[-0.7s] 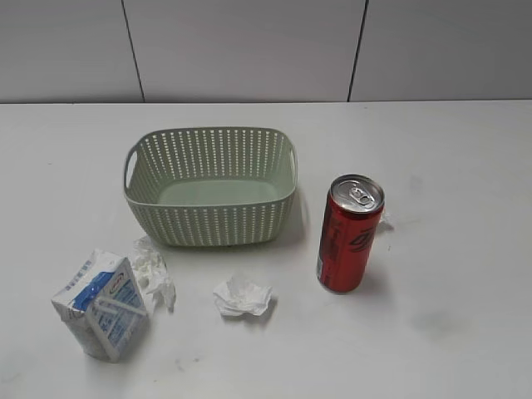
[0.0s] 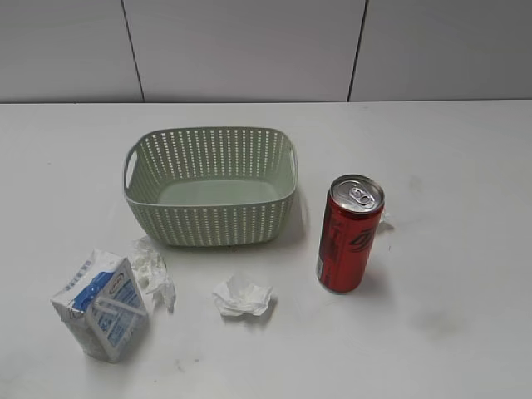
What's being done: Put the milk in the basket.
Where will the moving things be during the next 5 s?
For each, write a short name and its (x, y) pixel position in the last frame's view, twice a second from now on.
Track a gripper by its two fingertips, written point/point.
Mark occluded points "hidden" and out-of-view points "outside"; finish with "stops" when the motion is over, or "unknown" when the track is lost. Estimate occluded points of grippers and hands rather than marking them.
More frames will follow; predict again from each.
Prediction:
blue and white milk carton: (101, 305) (101, 305) (101, 305) (101, 305) (100, 306) (99, 307) (98, 283) (108, 207) (159, 114) (180, 175) (183, 177)
robot's left gripper: outside outside outside (44, 251)/(92, 278) (80, 287)/(125, 312) (91, 308)/(129, 329) (82, 323)/(106, 337) (110, 200)/(135, 212) (161, 119)/(185, 129) (178, 178)/(198, 189) (174, 172)/(211, 192)

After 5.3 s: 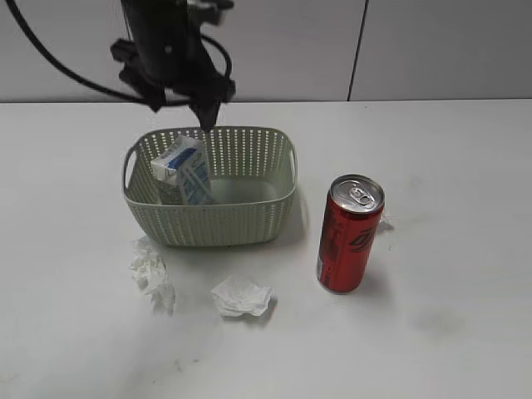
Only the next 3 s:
robot's left gripper: (170, 120)/(211, 142) outside outside outside stops

